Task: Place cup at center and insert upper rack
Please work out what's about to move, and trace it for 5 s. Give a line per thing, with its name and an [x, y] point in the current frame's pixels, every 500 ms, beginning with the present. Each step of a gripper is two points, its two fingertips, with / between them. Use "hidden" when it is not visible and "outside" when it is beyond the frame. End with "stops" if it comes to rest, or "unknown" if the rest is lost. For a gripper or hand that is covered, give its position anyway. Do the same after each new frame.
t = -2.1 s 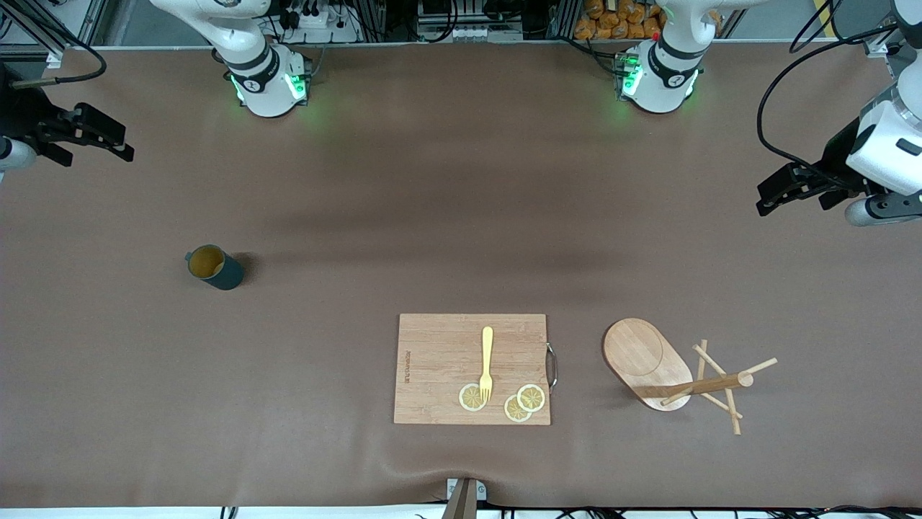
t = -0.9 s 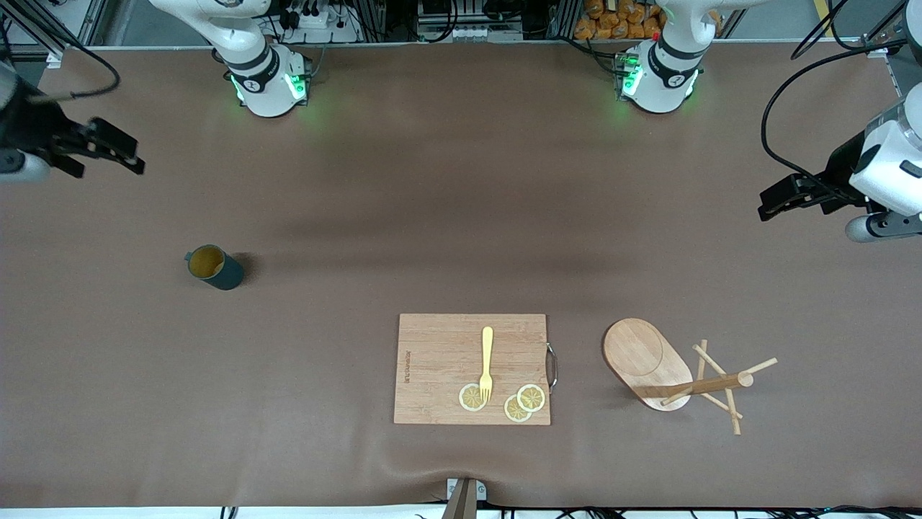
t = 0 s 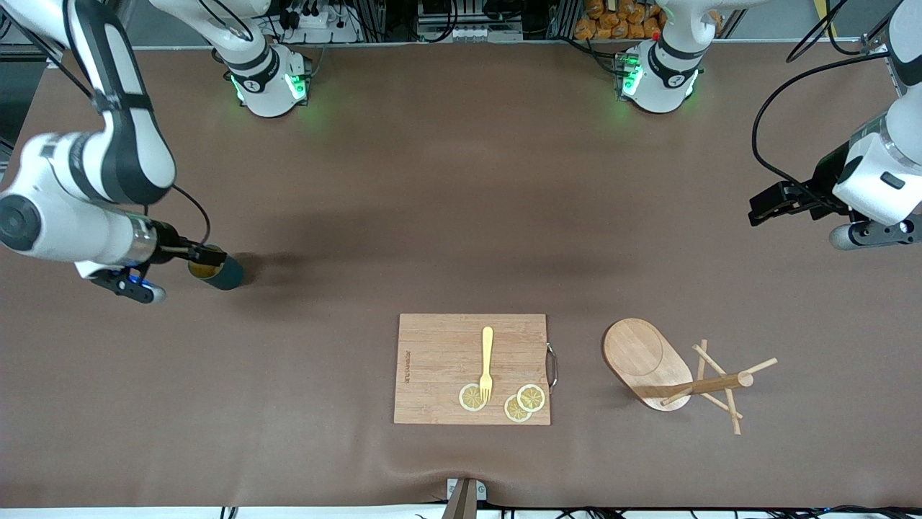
dark teal mug: [215, 267] [215, 267] [215, 267] [215, 267] [216, 267] [268, 245] [351, 209] [423, 190] [452, 187] stops
robot's left gripper: [753, 221]/[808, 215] [742, 220]/[798, 215] [736, 221]/[791, 217] [732, 221]/[787, 217] [728, 221]/[783, 217] [728, 225]/[783, 222] [710, 236]/[764, 234] [708, 235]/[761, 233] [722, 224]/[778, 222] [752, 201]/[810, 196] [752, 203]/[809, 198]
robot's right gripper: [185, 243]/[222, 257] [203, 257]/[236, 275] [203, 269]/[236, 286] [215, 272]/[233, 281] [225, 276]/[226, 277] [263, 263]/[265, 264] [361, 218]/[362, 220] [444, 179]/[446, 180] [461, 188]/[463, 190] [465, 193]/[466, 195] [465, 191]/[471, 197]

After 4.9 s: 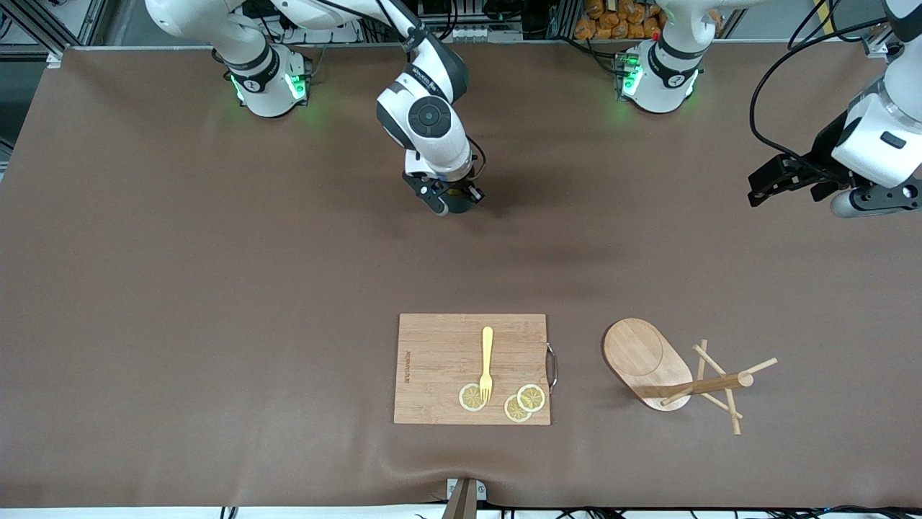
robot's left gripper: [753, 202]/[810, 197] [750, 204]/[807, 199] [734, 201]/[792, 196] [660, 186]/[715, 174] [570, 157]/[622, 140] [479, 131]/[525, 109] [416, 137]/[454, 114] [404, 168]/[432, 143] [409, 178]/[431, 152] [420, 188]/[438, 161] [422, 187]/[435, 159]
robot's right gripper: [465, 191]/[470, 196] [457, 185]/[478, 206] [412, 186]/[443, 210] [305, 198]/[345, 214] [178, 192]/[227, 195] [99, 181]/[150, 180] [73, 172]/[125, 169] stops

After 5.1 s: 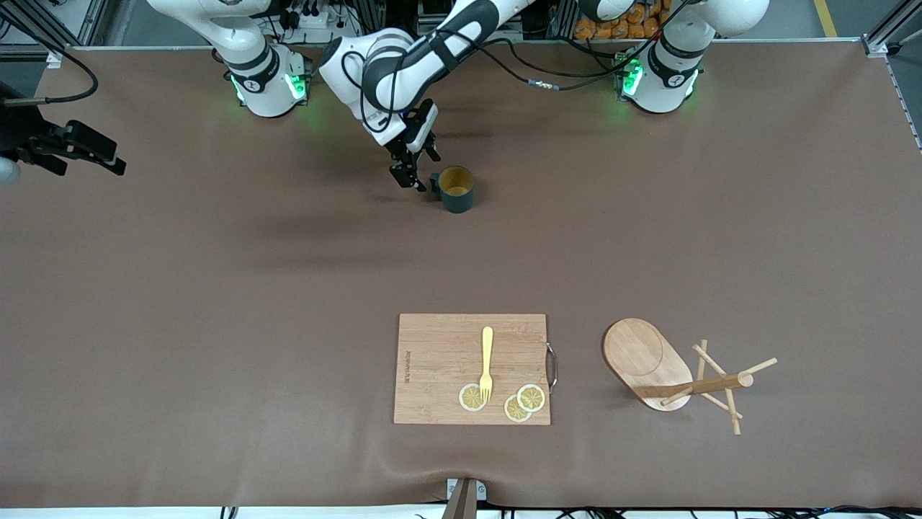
dark teal mug: [454, 189] [454, 189] [454, 189] [454, 189] [453, 190] [450, 195] [447, 200] [454, 212] [477, 229] [526, 256] [597, 284]
robot's left gripper: [423, 187]/[436, 159] [430, 189]/[440, 160] [427, 191]/[437, 163] [430, 191]/[438, 166] [433, 193]/[439, 173] [434, 191]/[436, 181] [423, 203]/[424, 197] [420, 214]/[421, 206] [440, 224]/[441, 213] [493, 251]/[493, 238] [578, 281]/[579, 267]

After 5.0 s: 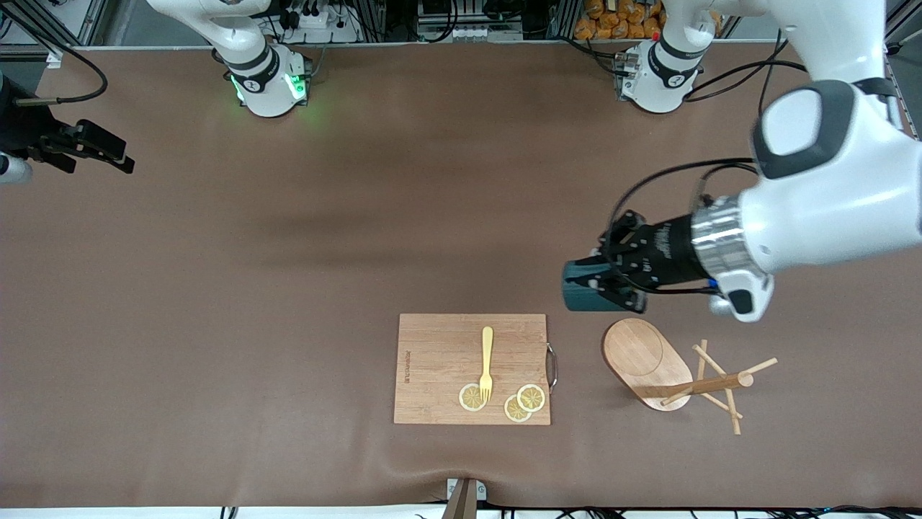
dark teal mug: [596, 284] [630, 292] [664, 299] [677, 315] [680, 326] [683, 332] [685, 336] [691, 341] [697, 346] [695, 350] [693, 353]
robot's left gripper: [576, 280]/[576, 267] [635, 281]/[637, 268] [671, 290]/[672, 278] [684, 304]/[684, 292] [690, 316]/[690, 304] [694, 323]/[693, 311] [694, 327]/[693, 316] [700, 330]/[699, 319] [712, 335]/[709, 324] [710, 337]/[708, 326] [707, 339]/[704, 329]

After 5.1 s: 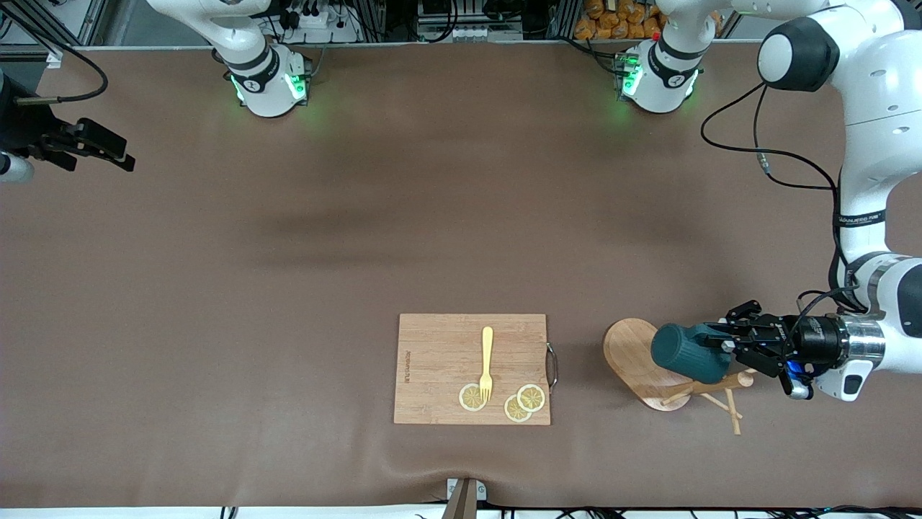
robot's left gripper: [706, 340]/[703, 330] [709, 342]/[705, 332] [708, 343]/[705, 333] [708, 344]/[704, 333] [726, 363]/[710, 319] [757, 362]/[735, 310] [790, 329]/[764, 277] [823, 278]/[794, 232] [742, 266]/[743, 230] [676, 267]/[712, 243] [667, 271]/[719, 257]

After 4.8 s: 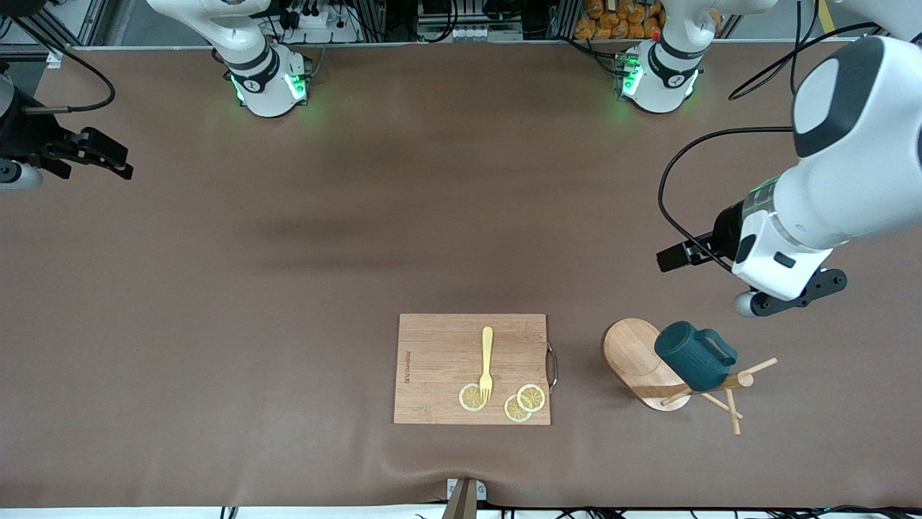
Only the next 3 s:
robot's left gripper: [662, 265]/[712, 249] [675, 284]/[728, 275] [712, 259]/[770, 252] [761, 246]/[820, 235] [762, 213]/[822, 203] [767, 192]/[826, 182] [766, 184]/[826, 176]

